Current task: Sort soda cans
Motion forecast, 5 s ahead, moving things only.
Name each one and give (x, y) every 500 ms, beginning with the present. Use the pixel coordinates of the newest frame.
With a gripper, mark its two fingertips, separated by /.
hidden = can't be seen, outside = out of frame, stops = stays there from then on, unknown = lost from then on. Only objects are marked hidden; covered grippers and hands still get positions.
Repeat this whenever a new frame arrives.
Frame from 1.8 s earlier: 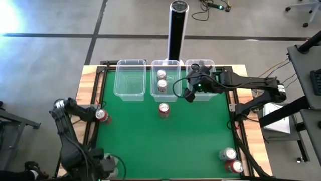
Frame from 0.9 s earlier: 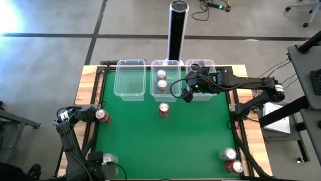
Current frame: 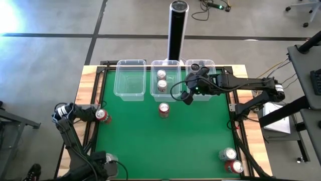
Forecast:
slim silver can with black top: (111, 173) (111, 172) (130, 163) (152, 133) hidden hidden hidden hidden hidden hidden (162, 122)
left gripper: (115, 169)/(109, 177) (116, 168)/(109, 176) (134, 158)/(128, 168) (156, 128)/(151, 137) (162, 119)/(159, 129) (165, 117)/(162, 127) (165, 116)/(163, 127) (165, 115)/(163, 127) (160, 113)/(159, 126) (146, 108)/(147, 121) (134, 108)/(137, 121)
right gripper: (196, 78)/(197, 87) (196, 78)/(197, 88) (196, 78)/(197, 90) (200, 89)/(200, 101) (199, 98)/(200, 111) (198, 107)/(200, 119) (193, 111)/(196, 124) (187, 115)/(190, 127) (180, 115)/(183, 128) (171, 111)/(172, 126) (162, 110)/(162, 125)

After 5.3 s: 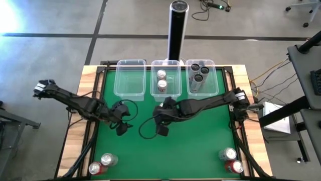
slim silver can with black top: hidden hidden hidden (183, 93) (191, 86) (203, 77) (206, 81) (207, 84) stops
left gripper: (130, 114)/(133, 126) (133, 115)/(136, 126) (137, 112)/(140, 123) (138, 108)/(141, 120) (141, 103)/(143, 115) (144, 96)/(146, 108) (145, 89)/(148, 101) (146, 88)/(148, 100) (145, 92)/(147, 103) (140, 94)/(142, 106) (132, 100)/(133, 112)
right gripper: (156, 112)/(157, 127) (158, 115)/(160, 127) (158, 114)/(160, 124) (172, 98)/(175, 108) (190, 81)/(193, 91) (201, 73)/(204, 82) (204, 77)/(206, 86) (207, 79)/(204, 89) (207, 77)/(203, 88) (202, 73)/(199, 85) (187, 89)/(187, 102)

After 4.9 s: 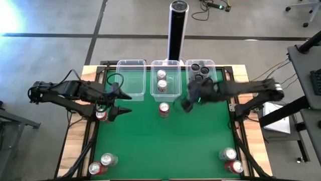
red soda can: (164, 110) (164, 110) (164, 110) (162, 110) (160, 111) (159, 111) (154, 113) (149, 114) (149, 114) (149, 114) hidden
left gripper: (132, 98)/(132, 111) (133, 106)/(134, 118) (134, 114)/(137, 125) (142, 114)/(144, 126) (154, 111)/(154, 123) (155, 109)/(156, 121) (152, 108)/(153, 119) (148, 108)/(150, 120) (152, 109)/(150, 120) stops
right gripper: (190, 88)/(189, 101) (177, 96)/(178, 108) (165, 103)/(167, 115) (160, 106)/(162, 118) (158, 107)/(160, 118) (157, 107)/(159, 118) (152, 109)/(154, 119) (147, 110)/(150, 120) (147, 111)/(149, 121) stops

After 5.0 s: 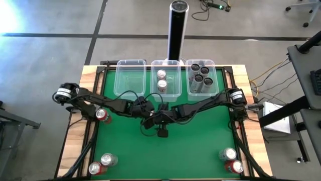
red soda can: hidden (148, 114) (142, 100) (136, 86) (132, 77) (132, 76) (132, 76) (137, 76) stops
left gripper: (154, 110)/(151, 121) (151, 109)/(148, 120) (143, 95)/(143, 105) (135, 81)/(138, 90) (130, 73)/(135, 81) (130, 72)/(135, 81) (130, 72)/(136, 81) (134, 72)/(140, 81) (136, 74)/(142, 83) (134, 73)/(141, 85) (129, 73)/(136, 86)
right gripper: (147, 109)/(149, 123) (159, 109)/(160, 123) (166, 109)/(165, 122) (174, 108)/(170, 120) (179, 108)/(172, 119) stops

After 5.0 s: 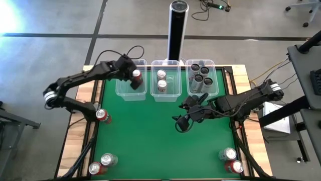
left gripper: (129, 73)/(136, 86) (122, 77)/(126, 90) (121, 78)/(122, 91) (121, 79)/(122, 91) (120, 82)/(123, 92) (106, 95)/(109, 104) (100, 100)/(102, 109) (102, 103)/(101, 114) (104, 105)/(101, 117) (107, 107)/(102, 119) (108, 109)/(103, 121)
right gripper: (179, 106)/(172, 117) (178, 107)/(171, 118) (178, 108)/(171, 119) (177, 106)/(170, 117) (173, 98)/(166, 110) (168, 104)/(161, 115) (167, 106)/(160, 116) (167, 99)/(160, 111) (169, 97)/(163, 109) stops

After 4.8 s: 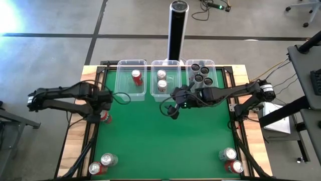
red soda can: (103, 116) (103, 116) (103, 116) (103, 116) (103, 116) (103, 116) (106, 114) (124, 93) (128, 83) (129, 79) (126, 82)
left gripper: (107, 108)/(102, 120) (108, 109)/(104, 121) (109, 110)/(105, 122) (108, 111)/(105, 122) (108, 111)/(105, 122) (107, 111)/(104, 122) (109, 109)/(107, 120) (124, 87)/(123, 99) (128, 78)/(129, 89) (129, 74)/(132, 85) (126, 77)/(129, 87)
right gripper: (170, 95)/(165, 107) (170, 99)/(165, 111) (170, 101)/(165, 113) (171, 102)/(166, 115) (171, 102)/(166, 115) (171, 103)/(167, 116) (173, 104)/(169, 117) (173, 99)/(168, 111) (173, 101)/(169, 113) stops

